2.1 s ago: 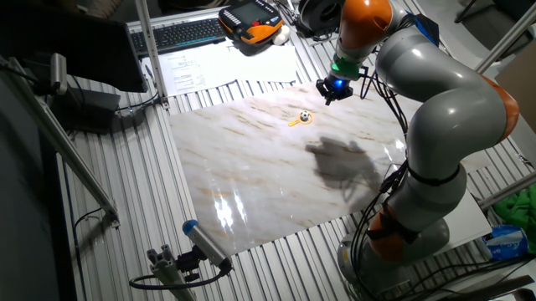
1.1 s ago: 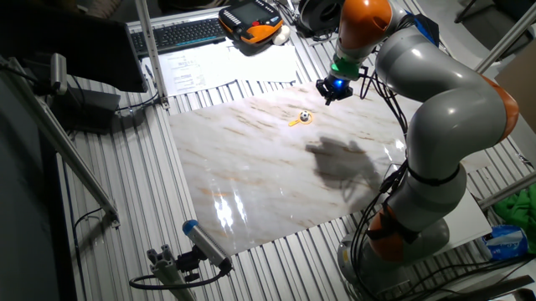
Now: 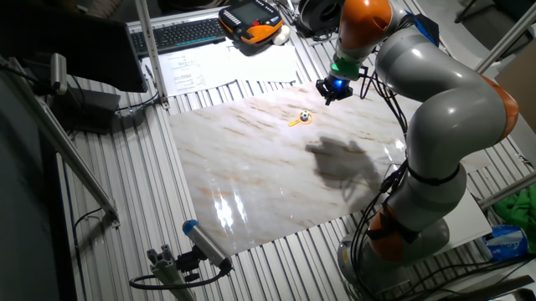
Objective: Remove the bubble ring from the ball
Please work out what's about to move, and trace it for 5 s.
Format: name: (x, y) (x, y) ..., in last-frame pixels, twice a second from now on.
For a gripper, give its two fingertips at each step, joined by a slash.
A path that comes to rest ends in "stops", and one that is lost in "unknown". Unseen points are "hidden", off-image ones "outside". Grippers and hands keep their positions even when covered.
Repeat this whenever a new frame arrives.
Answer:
gripper: (326, 104)/(326, 104) (326, 104)/(326, 104) (326, 104)/(326, 104) (323, 105)/(323, 105) (321, 106)/(321, 106) (321, 105)/(321, 105) (321, 106)/(321, 106) (320, 105)/(321, 106) (320, 105)/(322, 106) (320, 105)/(322, 106) (315, 104)/(318, 107)

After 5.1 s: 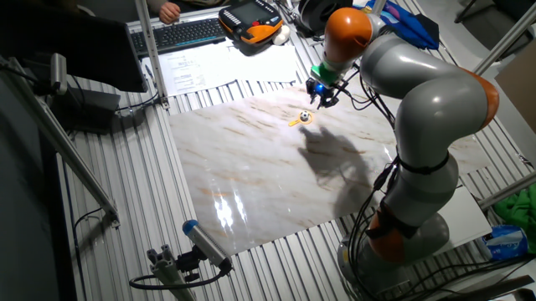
gripper: (312, 104)/(317, 108) (309, 105)/(314, 110) (310, 107)/(313, 110) (311, 108)/(312, 109) (305, 111)/(309, 114) (299, 114)/(303, 119) (293, 115)/(298, 123) stops

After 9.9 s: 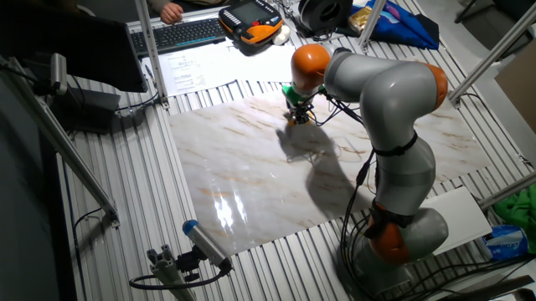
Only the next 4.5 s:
orange bubble ring with handle: (302, 118) (302, 118) (302, 118) (302, 117) (302, 115) (303, 111) (300, 114) (298, 121) (296, 123) (294, 130)

